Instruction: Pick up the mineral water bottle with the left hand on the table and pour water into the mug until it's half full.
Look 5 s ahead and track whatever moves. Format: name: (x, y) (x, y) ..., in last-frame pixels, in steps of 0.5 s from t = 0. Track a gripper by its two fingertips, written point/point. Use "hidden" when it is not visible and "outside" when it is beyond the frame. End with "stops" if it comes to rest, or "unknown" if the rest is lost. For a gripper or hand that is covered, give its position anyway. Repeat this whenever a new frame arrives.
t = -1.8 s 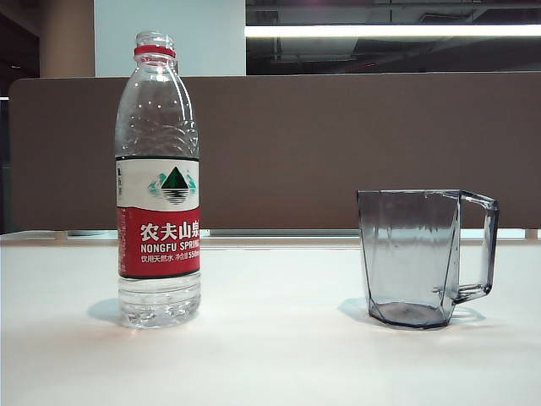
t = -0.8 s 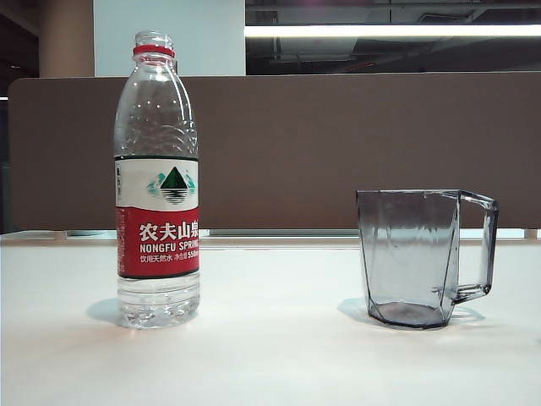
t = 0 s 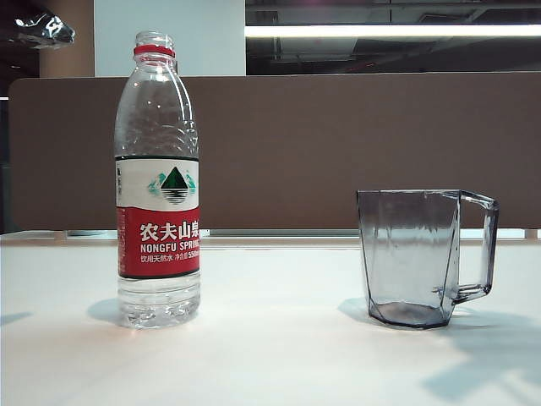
mineral water bottle with red label: (157, 186) (157, 186) (157, 186) (157, 186) (157, 186) (157, 186) (157, 186) (161, 187) (164, 187) (166, 188) (207, 169)
robot's left gripper: (59, 35)/(63, 32) (66, 43)/(76, 36) (50, 89)/(105, 55) (100, 151)/(160, 131) (125, 171)/(185, 156) (140, 192)/(200, 178) (144, 187)/(204, 174) (157, 191)/(219, 173) (171, 191)/(217, 180) (178, 190)/(210, 182) (214, 161)/(245, 157)

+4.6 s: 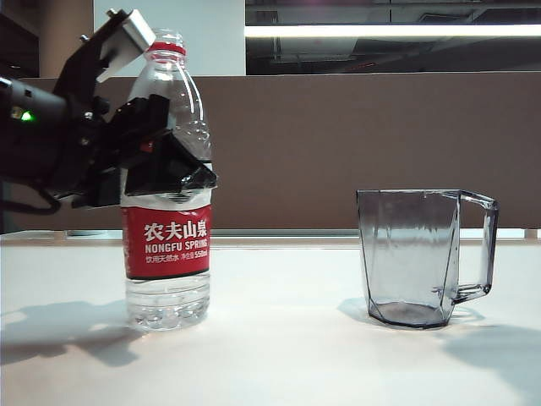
mineral water bottle with red label: (167, 188) (215, 165) (253, 155) (284, 151) (300, 162) (305, 175) (308, 176) (311, 175) (314, 175) (311, 173) (308, 169)
robot's left gripper: (179, 188)/(211, 180) (221, 160)/(252, 158) (260, 168)/(289, 172) (280, 149)/(307, 158) (308, 174)/(331, 193) (311, 182)/(331, 204) (314, 181)/(332, 207) (320, 176)/(335, 204) (323, 174)/(332, 206) (324, 175)/(332, 209) (318, 163)/(326, 197)
robot's right gripper: outside outside outside outside (517, 4)/(517, 4) stops

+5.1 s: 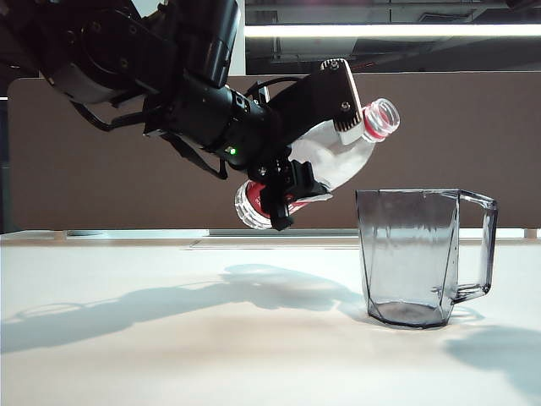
robot's left gripper: (319, 162)/(326, 196) (323, 172)/(328, 206) (324, 171)/(326, 206) (326, 170)/(325, 206) (326, 163)/(327, 200) (327, 161)/(327, 198) (328, 161)/(326, 198) stops

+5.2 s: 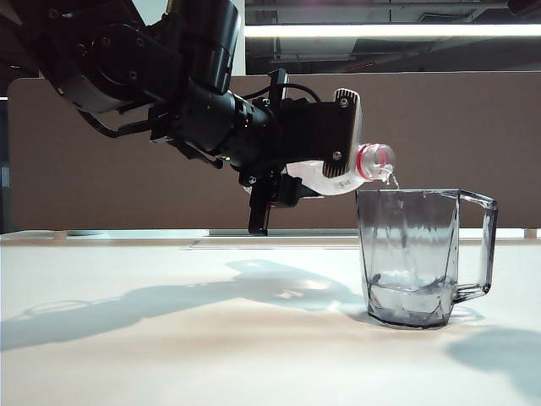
mineral water bottle with red label: (308, 167) (309, 166) (309, 164) (309, 163) (309, 163) (310, 157) (301, 117) (268, 92) (213, 110) (179, 129) (151, 147)
robot's left gripper: (325, 158)/(320, 195) (325, 156)/(321, 193) (325, 155)/(321, 192) (325, 154)/(321, 191) (325, 154)/(321, 191) (322, 154)/(325, 189) (310, 108)/(329, 132) (270, 94)/(298, 97) (210, 116)/(239, 113) (179, 140)/(209, 136) (139, 164)/(169, 159)

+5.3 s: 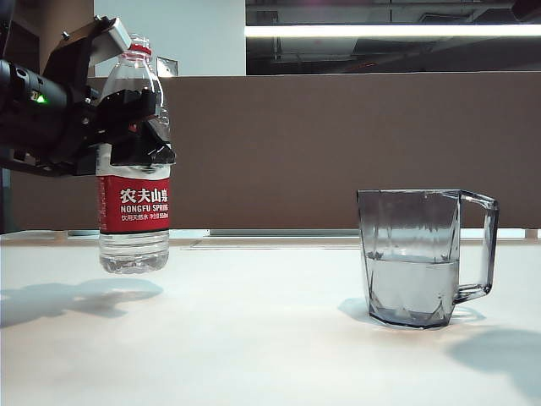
mineral water bottle with red label: (134, 158) (138, 161) (141, 183) stops
robot's left gripper: (139, 165)/(169, 159) (141, 167)/(171, 161) (145, 191)/(175, 186) (136, 193)/(188, 185) (123, 187)/(175, 177) (92, 194)/(147, 183) (62, 138)/(67, 136) (13, 104)/(17, 102) outside outside outside

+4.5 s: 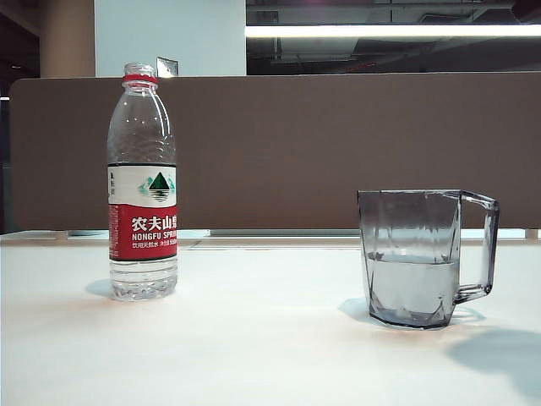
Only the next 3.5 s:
robot's right gripper: (523, 13)/(523, 13) (523, 13)/(523, 13) (523, 13)/(523, 13) outside outside outside outside outside

